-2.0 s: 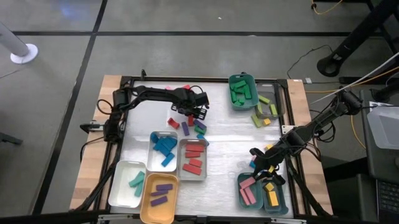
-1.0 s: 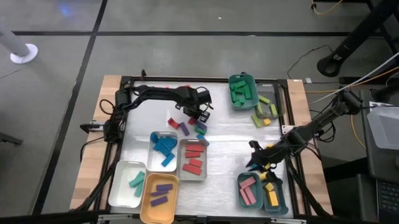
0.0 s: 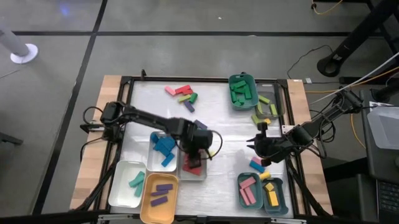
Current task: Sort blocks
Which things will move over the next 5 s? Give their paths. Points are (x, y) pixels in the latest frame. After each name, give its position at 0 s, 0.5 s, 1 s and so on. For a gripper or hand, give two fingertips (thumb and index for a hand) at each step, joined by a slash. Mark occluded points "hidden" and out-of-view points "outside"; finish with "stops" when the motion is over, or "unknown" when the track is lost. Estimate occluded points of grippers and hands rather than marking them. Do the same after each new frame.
robot's left gripper: (197, 155)/(197, 159) (195, 151)/(196, 159) (195, 150)/(196, 158) (195, 150)/(196, 158) (196, 150)/(196, 157) (196, 150)/(196, 158) (195, 150)/(196, 158) (195, 150)/(196, 158) (193, 137)/(193, 145) (187, 102)/(189, 110) (183, 88)/(185, 95)
robot's right gripper: (247, 146)/(247, 142) (246, 138)/(248, 130) (254, 121)/(261, 117) (255, 125)/(261, 121) (254, 127)/(260, 123) (255, 124)/(262, 121) (252, 127)/(258, 124) (254, 128)/(257, 126) (254, 126)/(256, 124) (265, 104)/(267, 101) (271, 96)/(275, 92)

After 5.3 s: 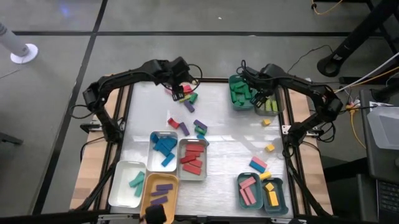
hand on the left: outside (150, 204)/(146, 196) (151, 199)/(150, 192) (152, 198)/(152, 191) (152, 198)/(153, 191) (152, 201)/(152, 195) (152, 206)/(154, 200) (153, 208)/(156, 202) (155, 203)/(158, 197) stops
robot's left gripper: (178, 81)/(181, 88) (172, 81)/(171, 87) (171, 88)/(169, 93) (172, 88)/(170, 94) (173, 87)/(171, 93) (171, 90)/(169, 95) (172, 94)/(170, 99) (173, 96)/(171, 101) (178, 93)/(175, 99) stops
robot's right gripper: (264, 98)/(270, 92) (261, 100)/(266, 95) (259, 99)/(264, 94) stops

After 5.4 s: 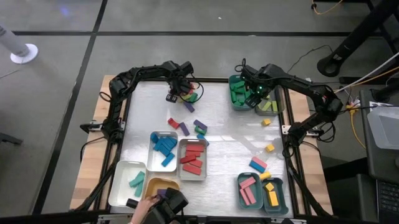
hand on the left: (156, 203)/(159, 198) (154, 197)/(156, 190) (157, 214)/(163, 203) outside outside outside outside outside outside outside outside
robot's left gripper: (178, 93)/(178, 94) (180, 83)/(180, 84) (184, 84)/(184, 85) (215, 123)/(215, 124) (248, 172)/(247, 173) (251, 186)/(250, 189) (252, 174)/(251, 181) (253, 173)/(250, 181) (246, 166)/(243, 174) (231, 143)/(229, 151) (221, 129)/(220, 137)
robot's right gripper: (257, 100)/(262, 95) (257, 100)/(262, 95) (257, 100)/(262, 95) (256, 100)/(260, 94) (259, 99)/(262, 92) (261, 105)/(264, 99) (271, 111)/(276, 106) (284, 113)/(289, 110) (277, 126)/(283, 123) (270, 118)/(274, 117) (268, 121)/(273, 120)

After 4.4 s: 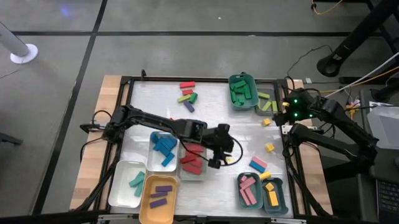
robot's left gripper: (233, 146)/(231, 155) (223, 131)/(222, 138) (217, 122)/(215, 130) (213, 119)/(212, 126) (213, 118)/(212, 125) (213, 118)/(212, 125) (213, 118)/(211, 125) stops
robot's right gripper: (273, 119)/(277, 118) (268, 119)/(273, 118) (268, 121)/(274, 119) (269, 123)/(274, 121) (265, 123)/(270, 122) (263, 123)/(268, 122) (262, 121)/(267, 119) (260, 121)/(265, 119) (260, 122)/(265, 120) (258, 130)/(263, 128) (254, 136)/(258, 133)

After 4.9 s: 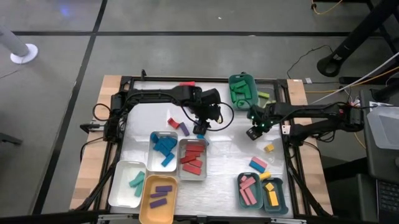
robot's left gripper: (212, 120)/(210, 127) (212, 122)/(210, 129) (211, 122)/(209, 129) (211, 122)/(209, 129) (202, 115)/(200, 122) (195, 94)/(197, 100) (195, 90)/(199, 95) (195, 95)/(199, 100) (194, 94)/(198, 99) stops
robot's right gripper: (255, 134)/(259, 131) (254, 137)/(258, 134) (251, 136)/(258, 133) (250, 136)/(257, 133) (251, 137)/(254, 135) (250, 147)/(252, 145) (251, 152)/(252, 149) (267, 172)/(268, 167) (274, 188)/(275, 181) (273, 195)/(273, 186) (272, 195)/(273, 186)

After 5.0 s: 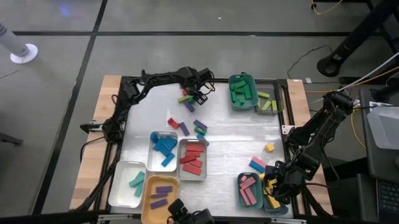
dark green block: (193, 98) (192, 97) (191, 95) (190, 93) (190, 93) (190, 94) (190, 95) (190, 95) hidden hidden (239, 93)
hand on the left: (174, 223)/(171, 218) (173, 221)/(170, 215) (173, 220)/(170, 214) (172, 219)/(170, 213) (172, 218)/(170, 212) (172, 218)/(171, 212) (173, 218)/(172, 211) (173, 218)/(172, 211) outside (230, 223)/(228, 219) outside
robot's left gripper: (192, 93)/(196, 97) (192, 93)/(196, 98) (192, 90)/(193, 92) (193, 90)/(194, 91) (192, 90)/(194, 94) (193, 92)/(195, 96) (193, 93)/(195, 97) (198, 93)/(200, 96) (236, 87)/(237, 91) (243, 86)/(246, 92) (208, 89)/(211, 95)
robot's right gripper: (272, 195)/(273, 186) (271, 194)/(272, 185) (271, 194)/(272, 185) (271, 194)/(272, 185) (271, 194)/(272, 185) (271, 194)/(272, 185) (271, 194)/(271, 185) (269, 192)/(270, 183) (265, 183)/(265, 173) (265, 179)/(265, 169) (262, 173)/(262, 164)

